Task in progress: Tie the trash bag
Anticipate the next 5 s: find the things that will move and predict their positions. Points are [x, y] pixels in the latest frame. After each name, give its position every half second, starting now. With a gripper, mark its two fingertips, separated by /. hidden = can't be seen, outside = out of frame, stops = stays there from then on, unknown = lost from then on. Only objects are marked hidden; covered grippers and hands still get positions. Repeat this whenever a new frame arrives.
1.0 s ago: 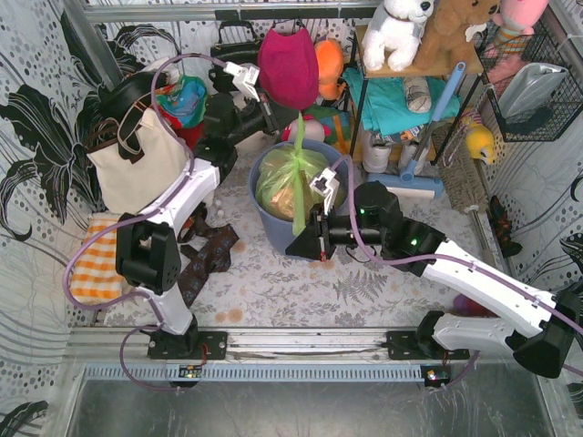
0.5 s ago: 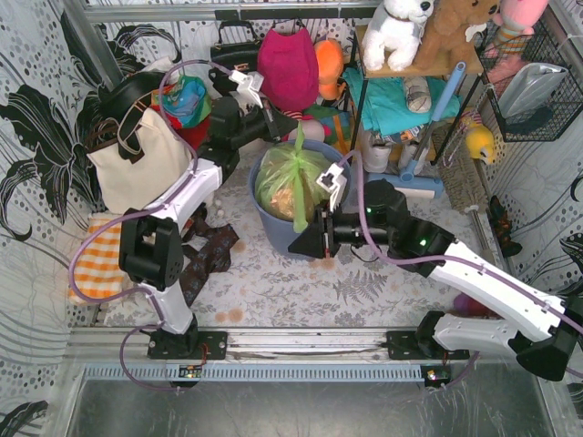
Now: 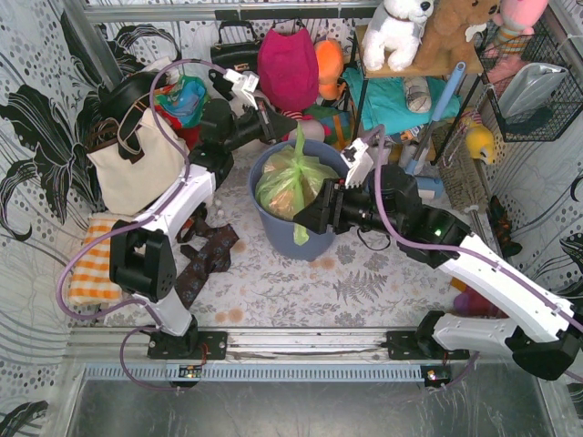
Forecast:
robot's left gripper: [297, 121]/[297, 121] [298, 122]/[298, 122] [298, 124]/[298, 124] [297, 115]/[297, 115] [293, 86]/[293, 86] [299, 122]/[299, 122] [297, 89]/[297, 89] [298, 115]/[298, 115] [298, 107]/[298, 107] [295, 71]/[295, 71] [299, 104]/[299, 104]
robot's right gripper: [295, 217]/[308, 214] [286, 219]/[297, 218] [290, 215]/[295, 214] [294, 204]/[294, 204] [300, 198]/[300, 198] [301, 223]/[301, 223] [293, 208]/[293, 208] [298, 229]/[298, 229] [295, 218]/[295, 218] [293, 211]/[293, 211] [300, 216]/[308, 213]

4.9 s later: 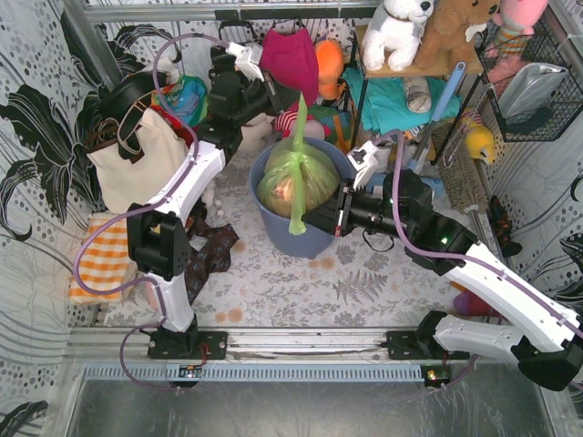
robot's left gripper: [298, 91]/[298, 91] [300, 107]/[300, 107] [301, 107]/[301, 107] [297, 84]/[297, 84] [297, 90]/[297, 90] [298, 108]/[299, 108] [278, 83]/[297, 85] [205, 118]/[238, 115] [175, 210]/[205, 197] [182, 215]/[212, 207] [187, 211]/[216, 206]
robot's right gripper: [302, 216]/[303, 216] [293, 214]/[306, 212] [289, 206]/[289, 206] [291, 184]/[291, 184] [303, 201]/[303, 201] [307, 214]/[307, 214] [308, 185]/[321, 181] [375, 145]/[408, 146] [416, 200]/[449, 206] [418, 209]/[449, 214] [402, 210]/[433, 211]

